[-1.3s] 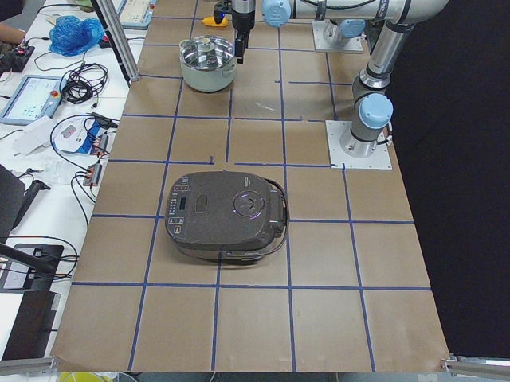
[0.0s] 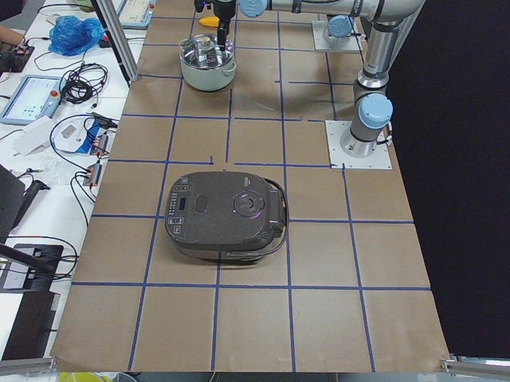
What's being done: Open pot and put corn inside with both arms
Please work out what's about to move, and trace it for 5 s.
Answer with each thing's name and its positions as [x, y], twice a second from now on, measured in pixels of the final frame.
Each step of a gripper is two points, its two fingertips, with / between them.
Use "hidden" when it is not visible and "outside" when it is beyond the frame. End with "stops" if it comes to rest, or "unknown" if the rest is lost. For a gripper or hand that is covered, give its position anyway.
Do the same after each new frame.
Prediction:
glass pot lid: [207, 52] [207, 52] [207, 52] [207, 51] [207, 50] [204, 50] [203, 81] [201, 114] [197, 133] [196, 136] [196, 137]
yellow corn cob: [213, 22] [213, 22] [213, 22] hidden hidden hidden hidden hidden [206, 57] stops
left gripper: [222, 50]/[224, 43] [213, 48]/[215, 41] [204, 46]/[205, 40] [204, 46]/[205, 40] [204, 45]/[205, 40] [201, 45]/[202, 40] [200, 77]/[200, 72] [198, 111]/[199, 106] [194, 129]/[195, 124] [193, 134]/[194, 127] [198, 124]/[200, 116]
right gripper: outside outside outside outside outside outside outside [202, 45]/[203, 40] [204, 58]/[205, 52] [204, 61]/[206, 55] [204, 62]/[206, 55]

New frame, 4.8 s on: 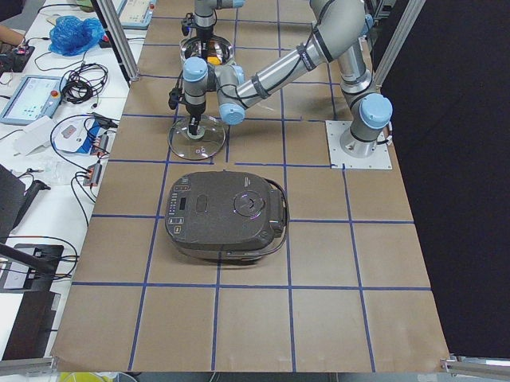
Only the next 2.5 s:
left gripper: [193, 135]/[194, 127] [207, 107]/[209, 100] [220, 82]/[222, 74] [230, 64]/[231, 56] [234, 65]/[236, 57] [241, 64]/[242, 56]

